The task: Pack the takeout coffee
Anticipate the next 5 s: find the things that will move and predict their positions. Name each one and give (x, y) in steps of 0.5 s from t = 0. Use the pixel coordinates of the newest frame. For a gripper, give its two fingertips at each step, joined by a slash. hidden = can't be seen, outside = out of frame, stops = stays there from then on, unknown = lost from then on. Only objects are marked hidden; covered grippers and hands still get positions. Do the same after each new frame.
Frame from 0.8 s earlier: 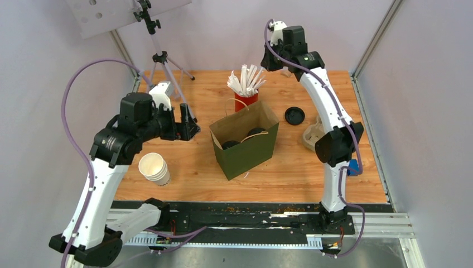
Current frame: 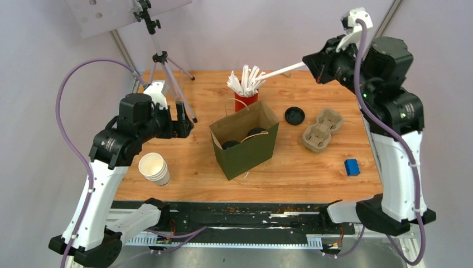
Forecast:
white paper-wrapped straw: (281, 72) (280, 105) (257, 119) (244, 126) stops
robot's right gripper: (305, 57)/(306, 57) (306, 89)/(306, 89) (277, 100)/(278, 100) (258, 104)/(261, 104) (259, 84)/(266, 83) (258, 71)/(266, 69) (261, 65)/(266, 63) (258, 70)/(262, 67) (257, 69)/(258, 68) (257, 66)/(258, 66) (258, 63)/(259, 62)

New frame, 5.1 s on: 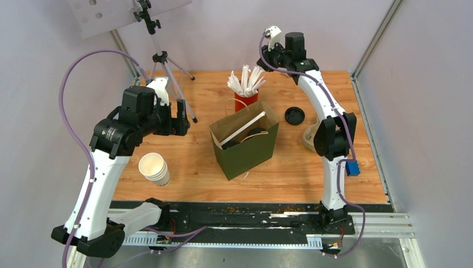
white paper-wrapped straw: (251, 86) (251, 86) (251, 86) (251, 86) (251, 84) (257, 72) (266, 63) (252, 96) (248, 120) (249, 127) (251, 125)
robot's left gripper: (164, 123)/(188, 124) (164, 123)/(188, 124) (164, 123)/(188, 124) (164, 123)/(188, 124) (164, 123)/(188, 124) (166, 123)/(190, 125) (170, 122)/(193, 123) (168, 119)/(191, 120) (166, 120)/(189, 119) (167, 119)/(190, 118) (165, 109)/(189, 110)
robot's right gripper: (258, 63)/(260, 62) (260, 68)/(264, 66) (258, 73)/(265, 69) (261, 69)/(262, 69) (261, 66)/(262, 66) (266, 50)/(267, 50) (295, 42)/(296, 41) (277, 80)/(277, 80) (267, 96)/(268, 96) (261, 100)/(266, 98) (268, 90)/(286, 85)

